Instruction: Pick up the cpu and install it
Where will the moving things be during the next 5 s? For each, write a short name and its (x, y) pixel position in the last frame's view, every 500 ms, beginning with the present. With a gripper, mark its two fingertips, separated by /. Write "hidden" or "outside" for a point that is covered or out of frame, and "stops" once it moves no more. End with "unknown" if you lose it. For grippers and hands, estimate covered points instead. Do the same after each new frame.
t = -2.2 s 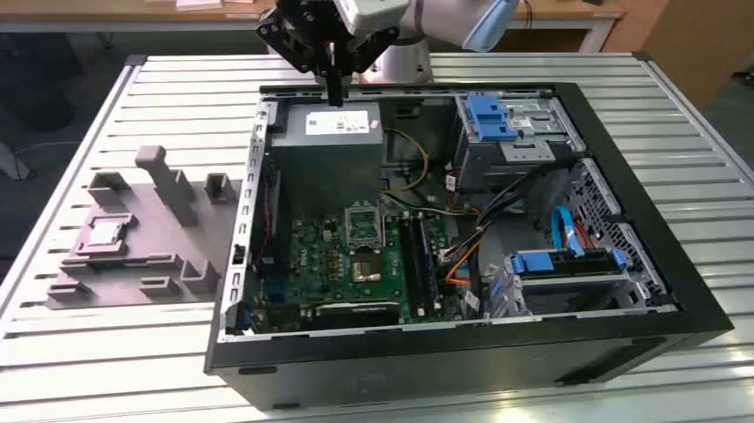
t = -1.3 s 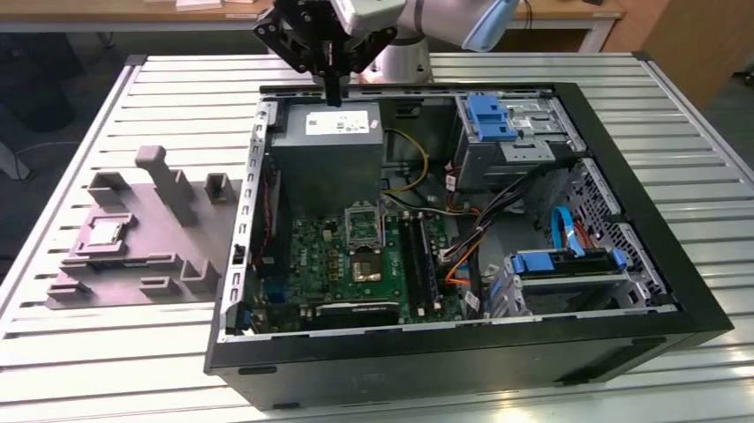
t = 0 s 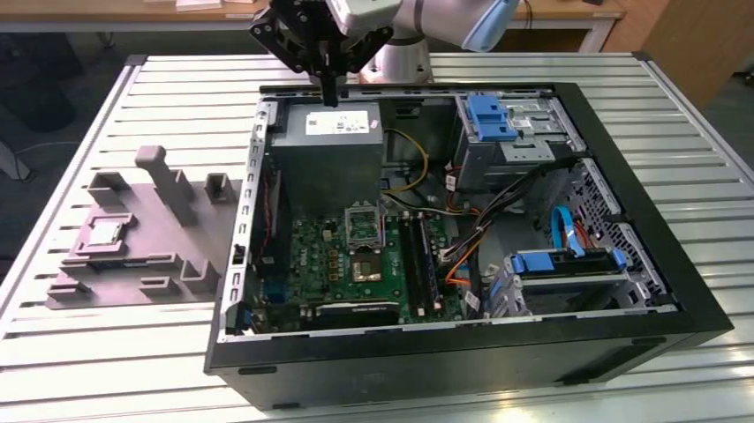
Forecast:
gripper: (334, 106)/(334, 106) (333, 106)/(332, 106) (332, 106)/(332, 106) (332, 107)/(331, 107) (332, 107)/(331, 107) (321, 108)/(320, 108) (310, 109)/(310, 109) stops

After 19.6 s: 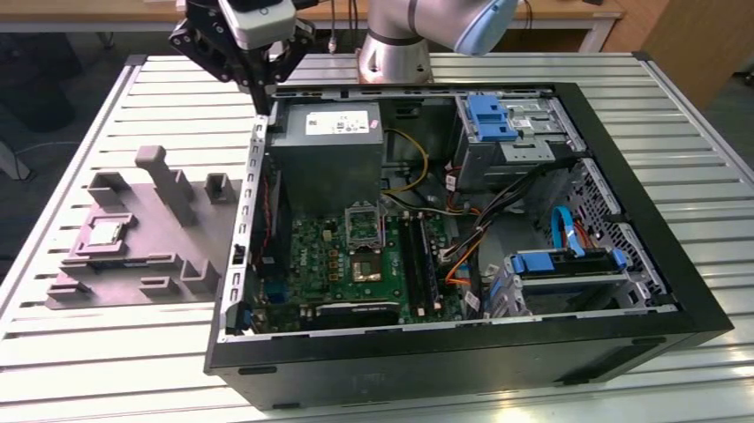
gripper: (268, 116)/(268, 116) (267, 117)/(266, 117) (265, 117)/(265, 117) (264, 117)/(263, 117) (261, 118)/(261, 118) (261, 119)/(260, 119) (260, 119)/(260, 119) (254, 119)/(253, 119) (250, 120)/(250, 120) stops

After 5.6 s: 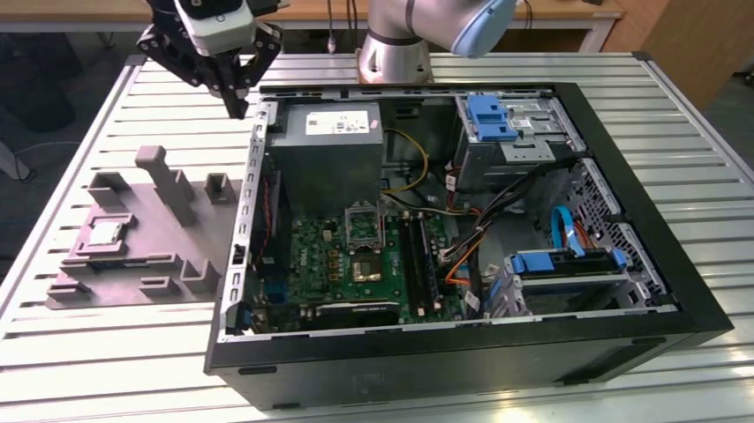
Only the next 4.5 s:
gripper: (242, 121)/(241, 121) (240, 122)/(239, 122) (237, 122)/(236, 122) (234, 122)/(234, 122) (233, 122)/(232, 122) stops

